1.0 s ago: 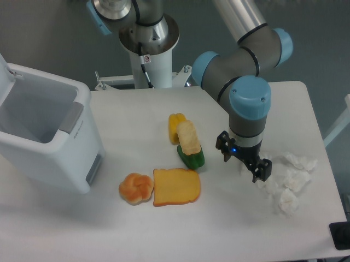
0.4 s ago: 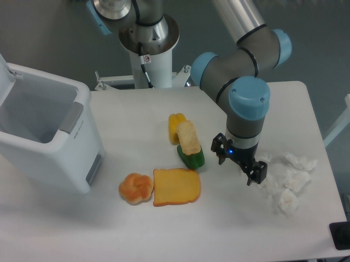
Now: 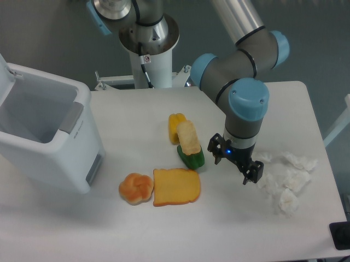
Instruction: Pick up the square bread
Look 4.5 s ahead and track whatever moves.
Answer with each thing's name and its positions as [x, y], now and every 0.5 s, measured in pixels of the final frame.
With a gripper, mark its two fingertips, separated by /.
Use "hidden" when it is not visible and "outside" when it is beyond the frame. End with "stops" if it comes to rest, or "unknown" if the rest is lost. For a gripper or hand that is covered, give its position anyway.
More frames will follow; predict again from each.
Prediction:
pale rectangular bread piece: [189, 138] [189, 138] [189, 138] [189, 138] [189, 138] [189, 138] [190, 139] [194, 142] [203, 152] [209, 158]
gripper: [243, 182]/[218, 163] [236, 174]/[208, 157] [217, 151]/[191, 136] [207, 139]/[179, 128] [204, 140]/[176, 132] [203, 146]/[174, 139] [197, 145]/[182, 142] [196, 146]/[187, 144] [207, 158]/[197, 156] [214, 165]/[205, 161]

